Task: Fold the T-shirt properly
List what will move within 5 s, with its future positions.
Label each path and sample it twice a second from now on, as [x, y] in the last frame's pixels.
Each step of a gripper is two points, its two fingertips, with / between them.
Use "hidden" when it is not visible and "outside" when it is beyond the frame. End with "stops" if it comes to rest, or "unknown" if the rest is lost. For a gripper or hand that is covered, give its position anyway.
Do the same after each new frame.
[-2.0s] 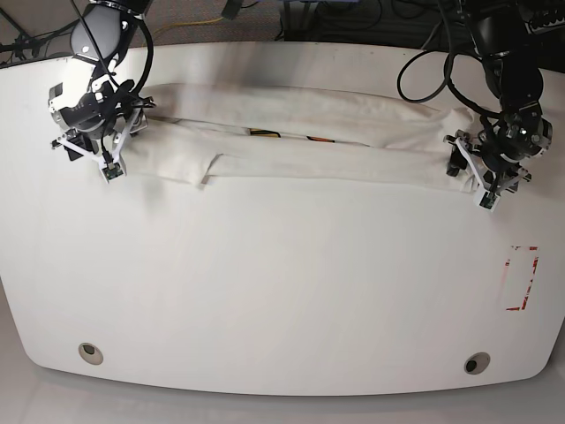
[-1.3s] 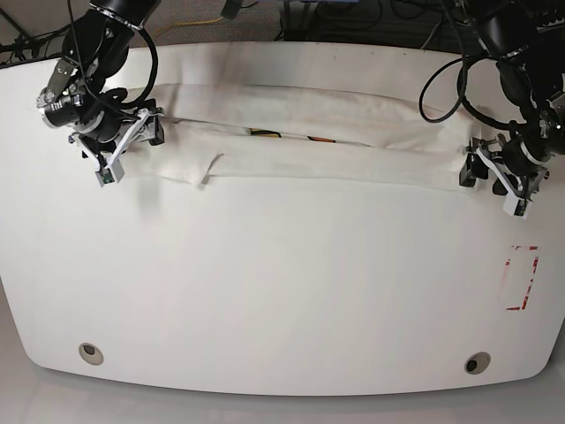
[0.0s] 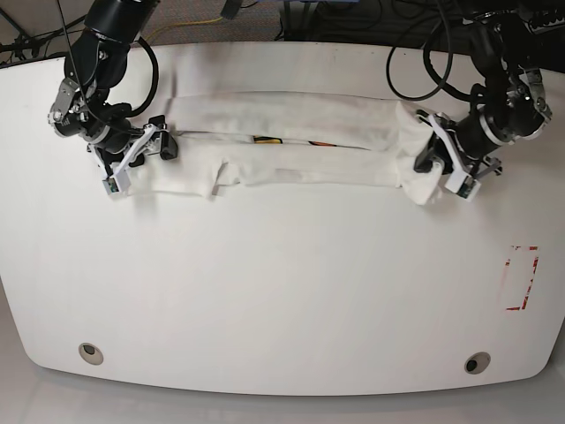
white T-shirt: [284, 146] [269, 146] stops
robot's left gripper: [424, 177]/[420, 175] [339, 180]/[336, 178] [327, 183]/[310, 171] [288, 202]/[266, 182] [345, 173]/[335, 163] [297, 136]/[293, 123] [263, 174]/[258, 159] [340, 160]/[336, 147] [289, 140]/[287, 126] [261, 170]/[258, 156] [363, 194]/[358, 189]
robot's right gripper: [175, 154]/[147, 158] [190, 157]/[162, 163] [190, 158]/[162, 164] [190, 163]/[162, 170] [184, 172]/[154, 181] [184, 177]/[153, 185] [184, 176]/[153, 185] [184, 176]/[154, 184] [192, 176]/[162, 184] [191, 176]/[161, 184] [169, 196]/[139, 200]

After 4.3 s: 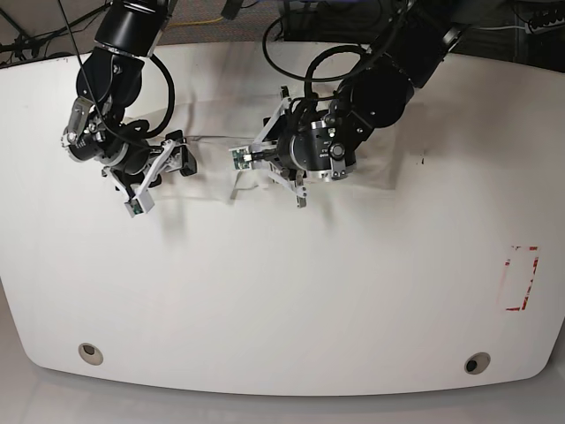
white T-shirt: [265, 146] [265, 146] [265, 146] [265, 146] [260, 148] [256, 150] [265, 153] [292, 157] [295, 157] [297, 154] [299, 151]
robot's left gripper: [267, 158]/[264, 144] [313, 209]/[307, 196] [389, 163]/[386, 160] [391, 147]/[388, 145] [390, 148]/[388, 146] [372, 161]/[370, 159] [351, 162]/[348, 160] [352, 162]/[349, 160] [351, 163]/[348, 161] [346, 165]/[341, 161] [425, 194]/[403, 186]
robot's right gripper: [191, 175]/[161, 184] [188, 182]/[158, 190] [137, 196]/[110, 193] [128, 166]/[105, 160] [153, 157]/[143, 154] [125, 165]/[122, 165] [212, 179]/[208, 181] [278, 176]/[274, 178] [314, 167]/[311, 169] [336, 165]/[326, 173] [331, 162]/[304, 185]

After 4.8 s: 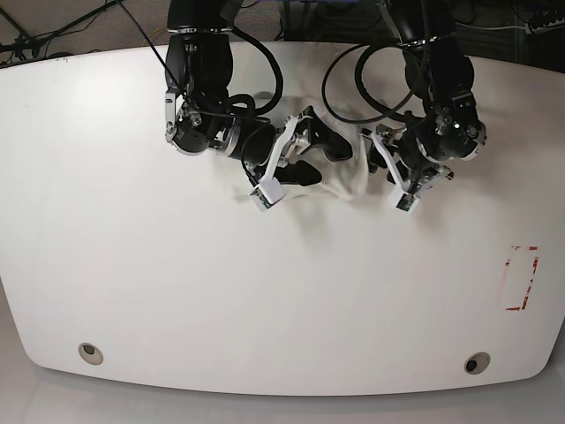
white T-shirt: [298, 152] [300, 149] [300, 148] [300, 148] [304, 157] [321, 174] [345, 193] [352, 190] [426, 192] [515, 175] [543, 165]
robot's left gripper: [386, 184]/[367, 175] [474, 188]/[453, 180] [372, 190]/[354, 172] [323, 149]/[306, 131] [344, 163]/[327, 147] [368, 207]/[352, 191] [386, 219]/[368, 203] [373, 187]/[353, 176] [452, 191]/[432, 184] [554, 174]/[536, 170] [559, 221]/[540, 216]
robot's right gripper: [344, 162]/[318, 181] [309, 148]/[282, 173] [271, 171]/[258, 182] [247, 201]/[239, 206] [234, 186]/[226, 192] [285, 144]/[279, 151] [355, 127]/[349, 135] [303, 149]/[296, 157] [256, 173]/[248, 180] [244, 181]/[236, 189] [230, 183]/[222, 190]

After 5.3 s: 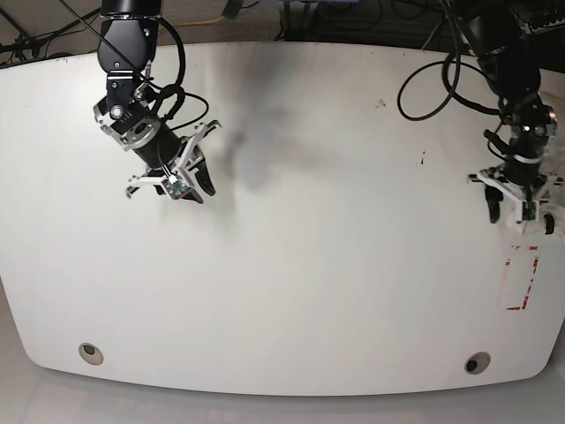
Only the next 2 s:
robot's left gripper: [523, 224]/[501, 224] [450, 168]/[427, 167] [402, 57]/[377, 52] outside outside
robot's right gripper: [211, 194]/[202, 200] [156, 158]/[147, 161] [163, 65]/[154, 67] outside outside

